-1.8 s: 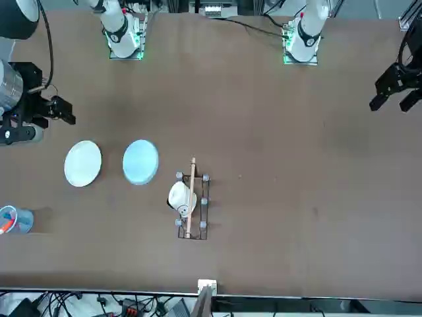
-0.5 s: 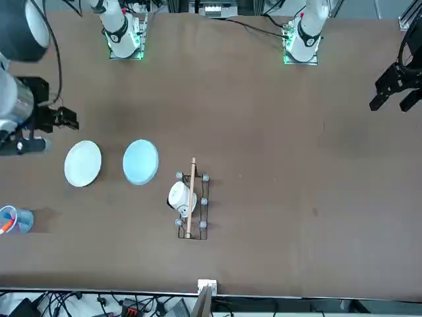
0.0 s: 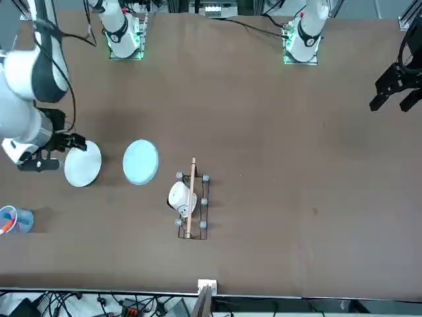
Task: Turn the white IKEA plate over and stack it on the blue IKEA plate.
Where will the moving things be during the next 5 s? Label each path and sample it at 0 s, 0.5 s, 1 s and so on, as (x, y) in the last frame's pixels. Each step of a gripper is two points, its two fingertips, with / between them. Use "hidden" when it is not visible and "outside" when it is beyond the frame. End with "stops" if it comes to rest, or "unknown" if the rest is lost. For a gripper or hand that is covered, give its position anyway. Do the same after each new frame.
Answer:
white plate: (83, 163) (83, 163) (83, 163) (83, 163) (83, 159) (82, 156) (86, 157) (109, 157) (132, 157) (146, 156) (157, 155)
left gripper: (86, 149)/(81, 147) (100, 147)/(90, 143) (103, 151)/(93, 147) (106, 154)/(96, 151) (105, 154)/(97, 151) (101, 153)/(95, 151) (101, 152)/(97, 151) (119, 149)/(117, 150) (138, 145)/(137, 148) (148, 141)/(147, 144) (155, 136)/(154, 139)

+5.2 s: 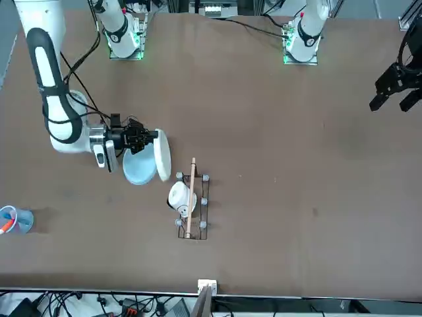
white plate: (162, 155) (157, 153) (156, 150) (157, 151) (154, 151) (145, 149) (142, 153) (141, 157) (142, 160) stops
left gripper: (158, 133)/(157, 137) (153, 130)/(151, 134) (150, 126)/(149, 130) (152, 127)/(150, 131) (147, 127)/(146, 131) (134, 127)/(134, 131) (126, 127)/(126, 142) (114, 128)/(115, 148) (99, 129)/(99, 151) (87, 135)/(80, 155) (102, 146)/(93, 152)

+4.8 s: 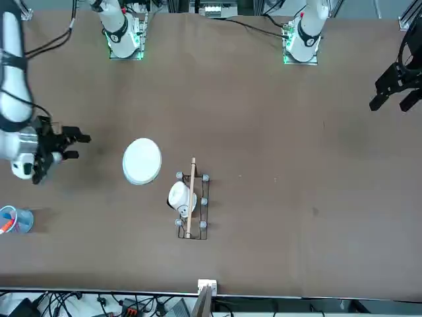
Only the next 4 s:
left gripper: (91, 139)/(78, 155) (113, 154)/(108, 149) (127, 156)/(125, 152) (129, 157)/(126, 153) (130, 158)/(127, 155) (129, 159)/(126, 156) (122, 162)/(119, 158) (113, 162)/(110, 157) (94, 153)/(89, 145)

